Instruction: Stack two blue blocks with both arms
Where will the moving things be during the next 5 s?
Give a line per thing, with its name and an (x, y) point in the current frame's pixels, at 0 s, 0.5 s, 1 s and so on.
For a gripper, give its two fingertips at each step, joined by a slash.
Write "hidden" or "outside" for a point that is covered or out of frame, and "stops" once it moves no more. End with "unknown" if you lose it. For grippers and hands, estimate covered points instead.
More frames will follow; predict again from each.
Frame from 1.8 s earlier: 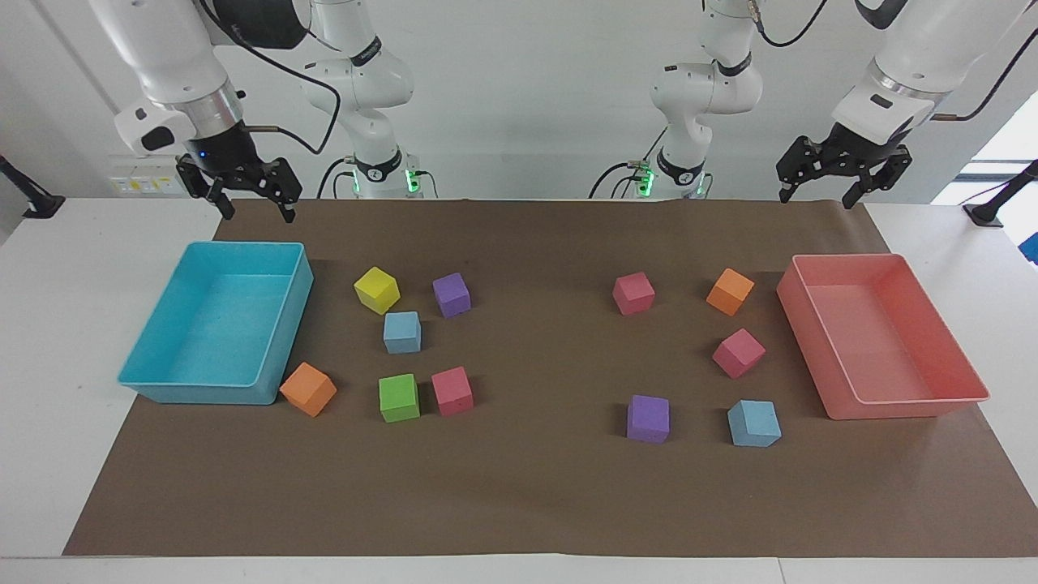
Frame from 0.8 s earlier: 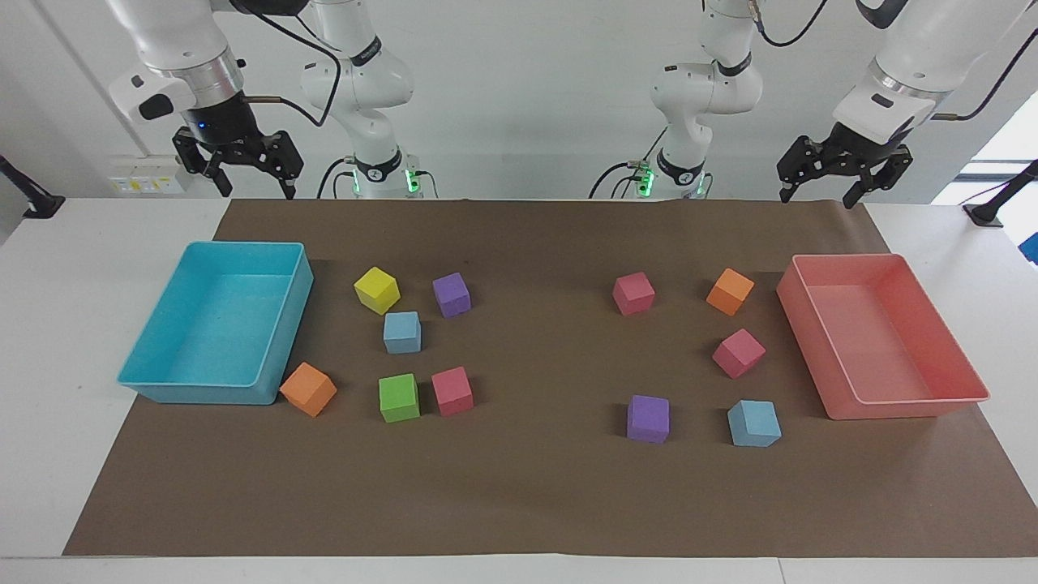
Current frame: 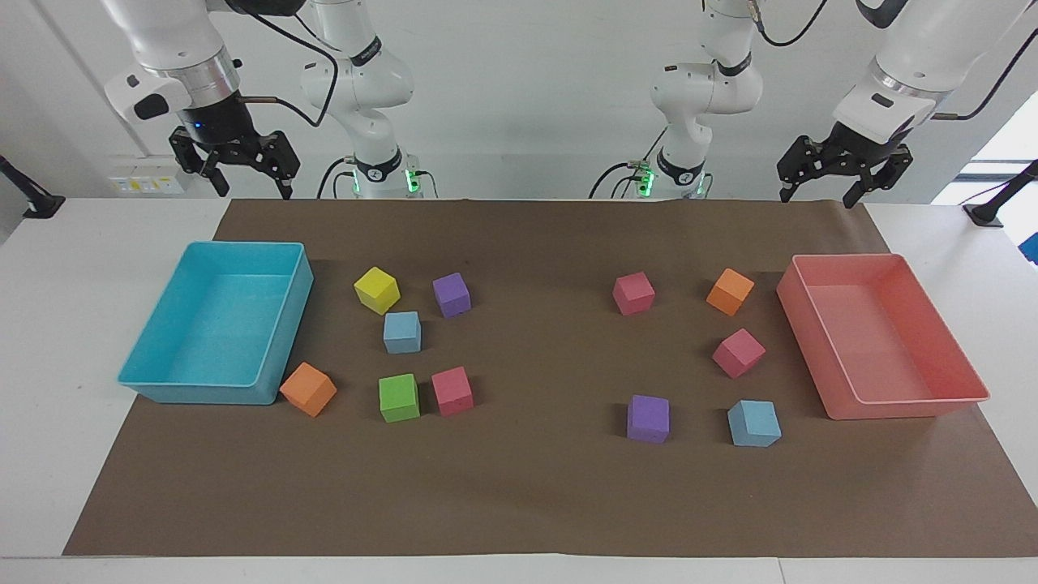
robot's right gripper: (227, 192)/(285, 196) (227, 192)/(285, 196) (227, 192)/(285, 196) (227, 192)/(285, 196) (227, 192)/(285, 196) (227, 192)/(285, 196) (227, 192)/(285, 196) (233, 194)/(292, 196) (303, 255)/(360, 251) (349, 317)/(400, 316) (369, 328)/(415, 327)

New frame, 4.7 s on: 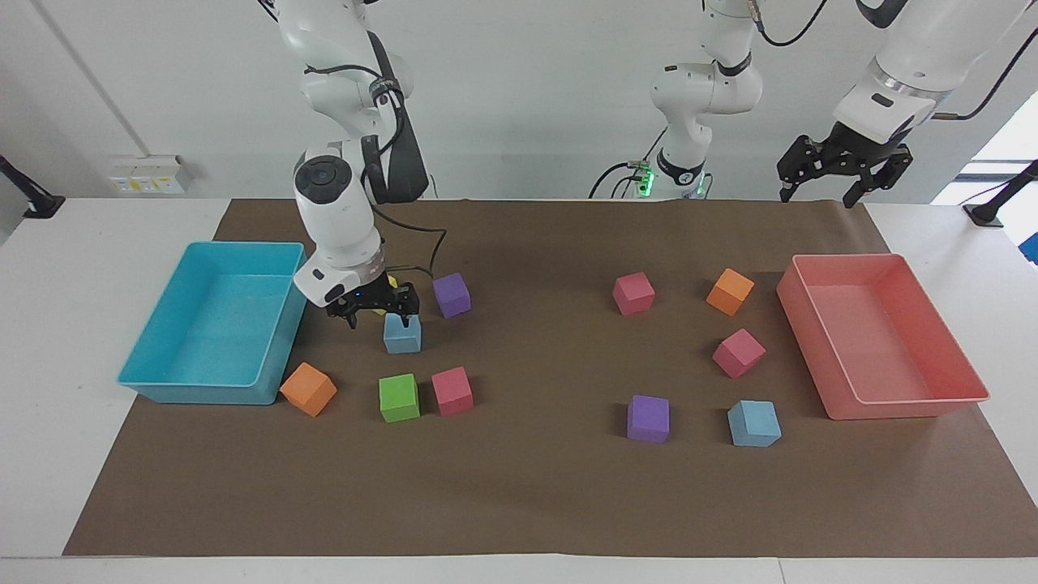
light blue block: (402, 333) (402, 333) (402, 333) (401, 333) (399, 334) (397, 323) (430, 315) (495, 320) (541, 330) (554, 335) (553, 333)
robot's right gripper: (355, 325)/(404, 324) (377, 335)/(421, 333) (381, 341)/(425, 339) (382, 341)/(424, 338) (388, 343)/(416, 341) (382, 332)/(412, 330) (411, 320)/(444, 316) (485, 328)/(516, 328) (529, 338)/(559, 337) (543, 342)/(572, 340) (539, 341)/(566, 339)

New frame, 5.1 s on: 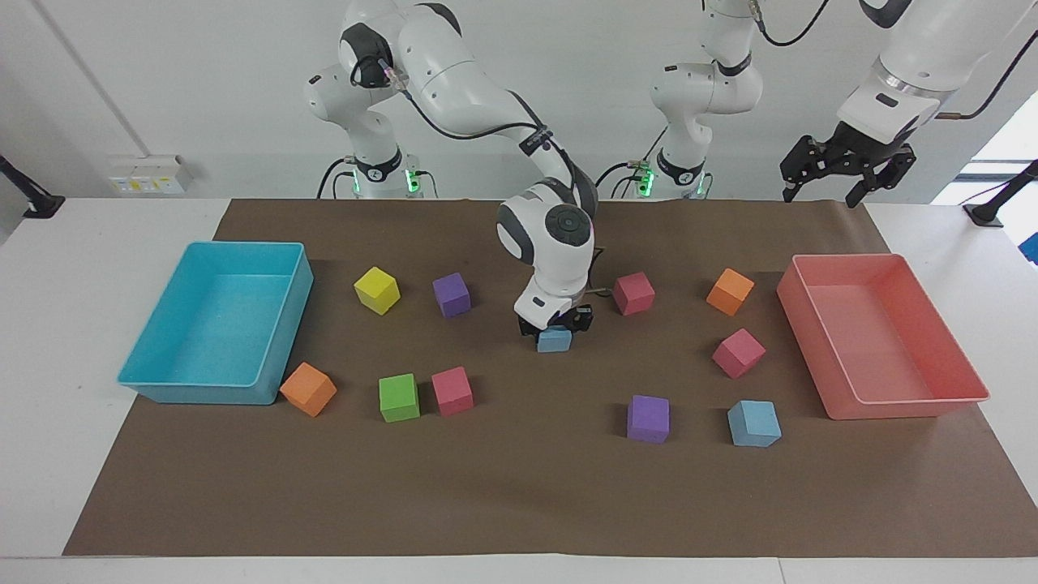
robot's left gripper: (791, 198)/(849, 202) (791, 198)/(850, 203) (795, 199)/(854, 204) (795, 237)/(855, 242) (782, 316)/(840, 321) (764, 386)/(819, 391) (751, 419)/(804, 423) (732, 432)/(781, 436) (727, 431)/(775, 434) (725, 428)/(771, 431) (732, 426)/(762, 428)
robot's right gripper: (537, 342)/(565, 340) (536, 342)/(564, 342) (532, 342)/(565, 342) (522, 337)/(568, 337) (507, 329)/(554, 331) (483, 332)/(529, 332) (490, 340)/(522, 338) (513, 339)/(516, 339) stops

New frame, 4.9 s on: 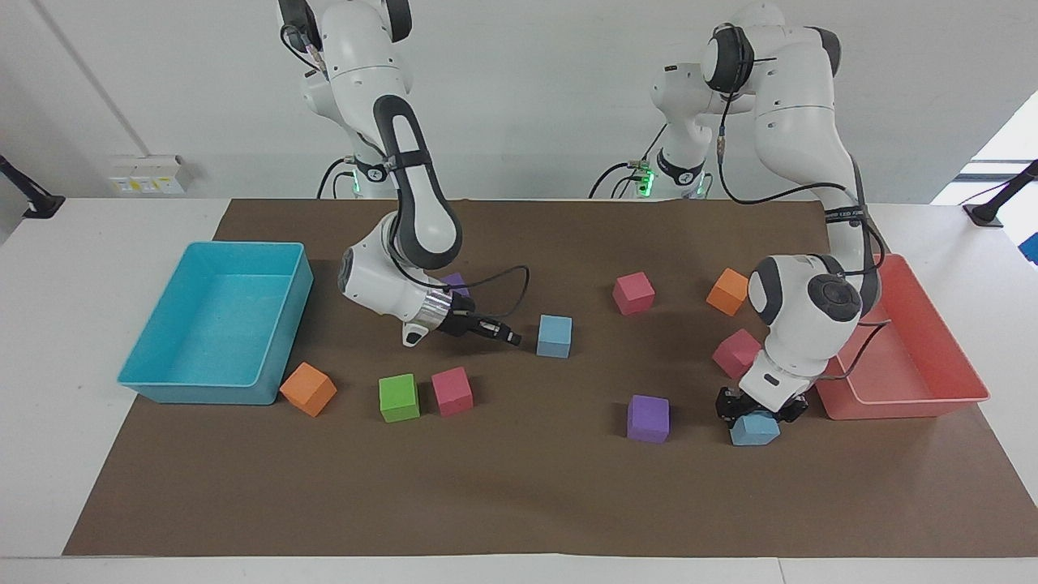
light blue block: (754, 423) (741, 401) (643, 370) (573, 346) (557, 334) (558, 329) (558, 323) stops
robot's left gripper: (731, 427)/(761, 429) (720, 402)/(750, 404) (620, 372)/(650, 374) (554, 345)/(582, 351) (541, 334)/(568, 341) (540, 332)/(567, 336) (542, 326)/(569, 330) stops

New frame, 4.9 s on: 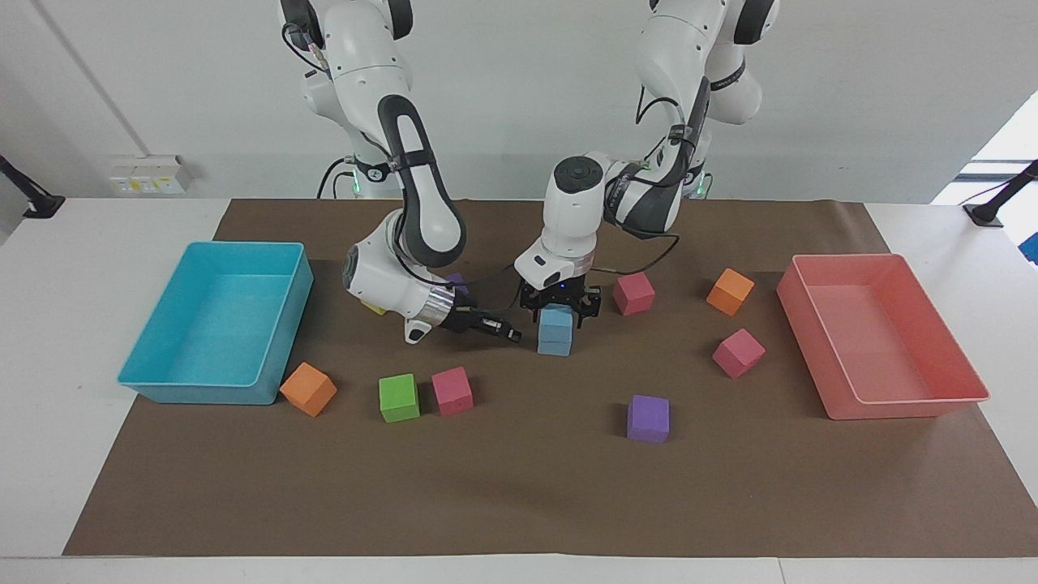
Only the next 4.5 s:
robot's left gripper: (536, 322)/(576, 327) (535, 321)/(580, 326) (577, 301)/(627, 305) (669, 283)/(722, 288) (748, 252)/(805, 259) (800, 218)/(860, 224) stops
robot's right gripper: (517, 339)/(518, 339) (517, 339)/(518, 339) (510, 340)/(511, 340) (461, 342)/(484, 338) (382, 329)/(429, 320) (315, 294)/(365, 289) (261, 267)/(317, 266) (235, 224)/(296, 224) (236, 204)/(297, 204) (240, 196)/(301, 196)

